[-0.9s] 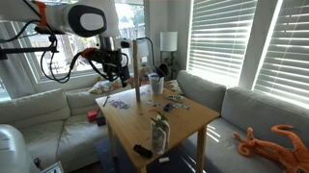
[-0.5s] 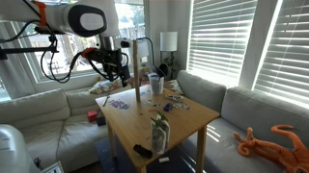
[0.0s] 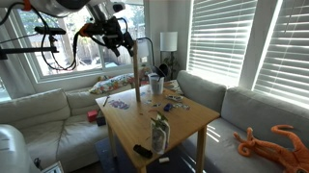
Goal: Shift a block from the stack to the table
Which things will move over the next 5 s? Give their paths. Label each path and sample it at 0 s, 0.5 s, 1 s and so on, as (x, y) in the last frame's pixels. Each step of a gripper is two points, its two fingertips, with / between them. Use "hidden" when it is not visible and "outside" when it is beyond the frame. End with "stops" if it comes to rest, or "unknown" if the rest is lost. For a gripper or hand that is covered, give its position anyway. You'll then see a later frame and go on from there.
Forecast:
wooden block: (135, 47) (135, 47) (135, 47) (135, 47) (135, 47) (135, 47) (134, 47) (135, 43) (138, 38) (140, 34) (145, 60)
gripper: (133, 55)/(120, 55) (140, 32)/(126, 36) (138, 35)/(124, 37) (139, 37)/(126, 37) (142, 38)/(129, 38) (142, 40)/(129, 40) (139, 43)/(132, 43) (139, 30)/(135, 30) (141, 23)/(137, 23) (143, 30)/(140, 30) (149, 54)/(146, 53)

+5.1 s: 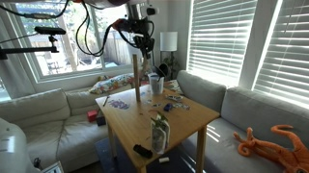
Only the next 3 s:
wooden block: (146, 63) (144, 91) (150, 88) (152, 94) (153, 98) (153, 99) (153, 101)
gripper: (149, 59)/(146, 58) (147, 88)/(145, 86) (152, 84)/(151, 82) (157, 85)/(155, 84) (156, 95)/(153, 93) (156, 98)/(153, 96) (158, 96)/(151, 91)

